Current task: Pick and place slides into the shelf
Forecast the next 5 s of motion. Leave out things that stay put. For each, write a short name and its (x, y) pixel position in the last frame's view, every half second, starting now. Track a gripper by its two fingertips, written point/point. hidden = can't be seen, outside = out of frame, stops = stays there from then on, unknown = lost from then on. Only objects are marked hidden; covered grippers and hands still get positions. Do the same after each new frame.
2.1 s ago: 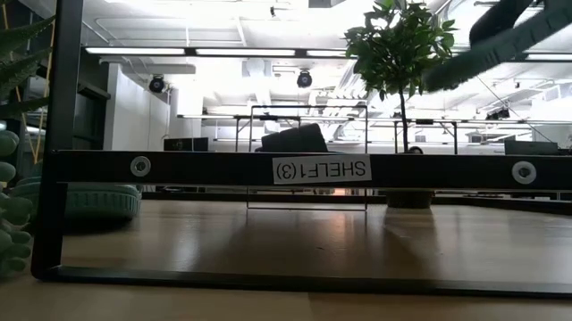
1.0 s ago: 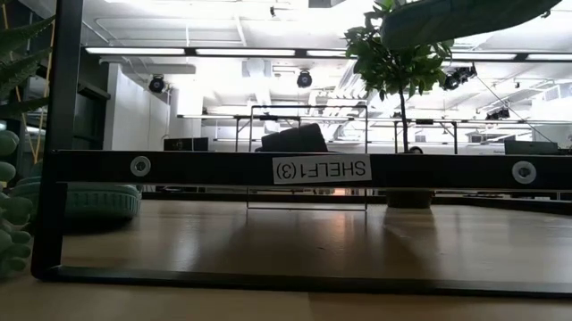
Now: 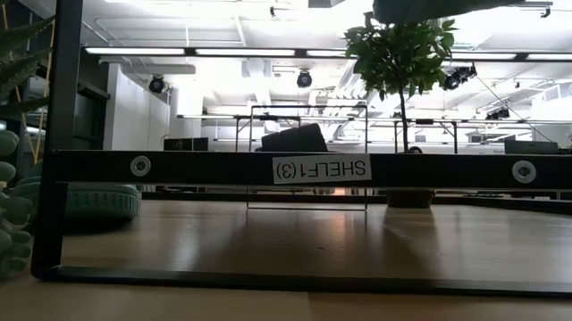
green slide sandal: (442, 5) (433, 4) hidden hidden hidden hidden hidden hidden (241, 4) (265, 17) (311, 48)

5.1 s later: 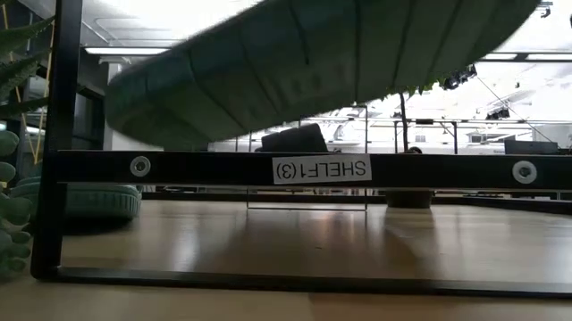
green slide sandal: (322, 55) (349, 80) (354, 88) (357, 93) (359, 93) (357, 96) (359, 96) (359, 100) (333, 103) stops
black metal shelf: (302, 168) (297, 168) (297, 168) (297, 168) (297, 168) (297, 168) (297, 168) (297, 168) (270, 168) stops
robot's right gripper: outside outside (464, 4)/(464, 4) (477, 33)/(477, 33) (478, 49)/(491, 72) (468, 53)/(482, 78) (481, 87)/(496, 110) (474, 108)/(489, 128) (429, 88)/(442, 109) (443, 83)/(455, 102) (429, 36)/(438, 54)

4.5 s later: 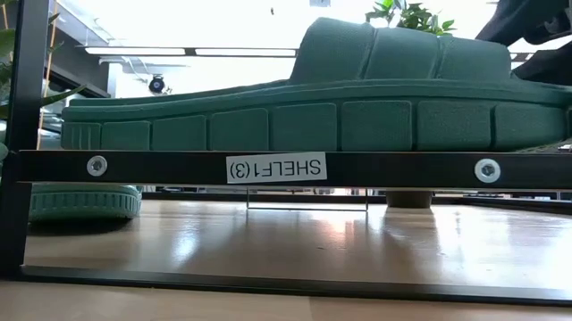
robot's left gripper: outside outside (158, 13)/(157, 6) (156, 7)/outside (151, 11)/(155, 3) (170, 44)/(176, 36) (187, 74)/(193, 66) (114, 90)/(118, 86) (100, 116)/(98, 117) (91, 131)/(89, 133) (106, 136)/(100, 146)
robot's right gripper: (443, 83)/(455, 102) (429, 36)/(438, 54) outside/(438, 13) outside/(440, 12) outside outside outside outside outside outside outside

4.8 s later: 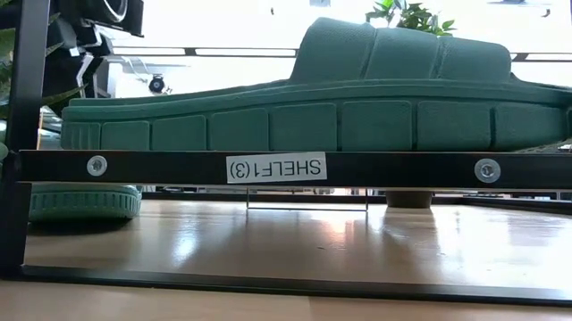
green slide sandal: (77, 194) (77, 194) (78, 194) (80, 192) (83, 190) (97, 157) (129, 96) (149, 65) (177, 40) (218, 26) (252, 17)
robot's left gripper: (99, 130)/(93, 136) (119, 144)/(112, 155) (117, 164)/(108, 176) (108, 159)/(103, 168) (104, 156)/(104, 157) (105, 134)/(105, 134) (168, 65)/(168, 65) (181, 37)/(181, 37) (210, 19)/(210, 19) outside outside

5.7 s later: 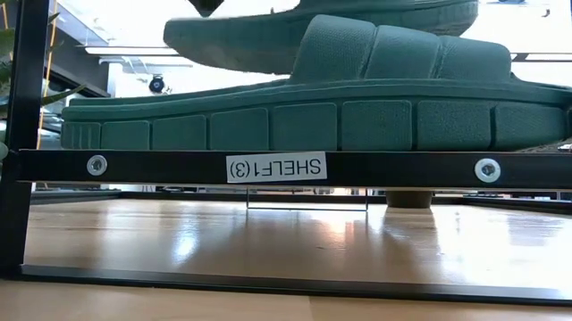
green slide sandal: (317, 31) (317, 51) (317, 70) (317, 93) hidden hidden hidden hidden hidden hidden hidden
robot's left gripper: outside (338, 29)/(338, 29) (338, 49)/(338, 49) (335, 55)/(335, 55) (328, 85)/(328, 85) (327, 85)/(326, 85) (328, 83)/(315, 90) (316, 21)/(310, 25) outside outside outside
robot's right gripper: outside outside outside outside outside outside outside outside (430, 59)/(435, 74) outside outside

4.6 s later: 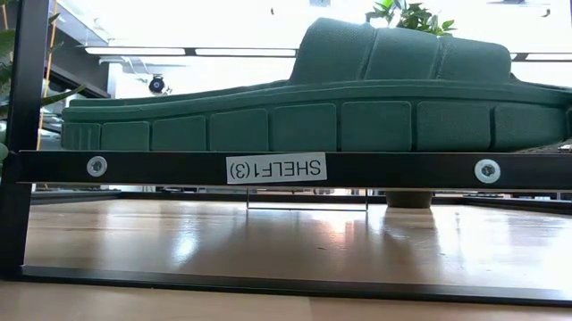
robot's left gripper: outside outside (204, 35)/(204, 35) (179, 50)/(179, 50) (175, 56)/(175, 56) (163, 59)/(163, 59) (160, 52)/(160, 52) (150, 95)/(150, 95) stops
robot's right gripper: outside outside (403, 15)/(403, 15) (420, 31)/(420, 31) (427, 28)/(427, 28) (425, 33)/(425, 33) (426, 23)/(426, 23) (426, 24)/(426, 24) (425, 25)/(425, 25) (433, 7)/(433, 7) outside

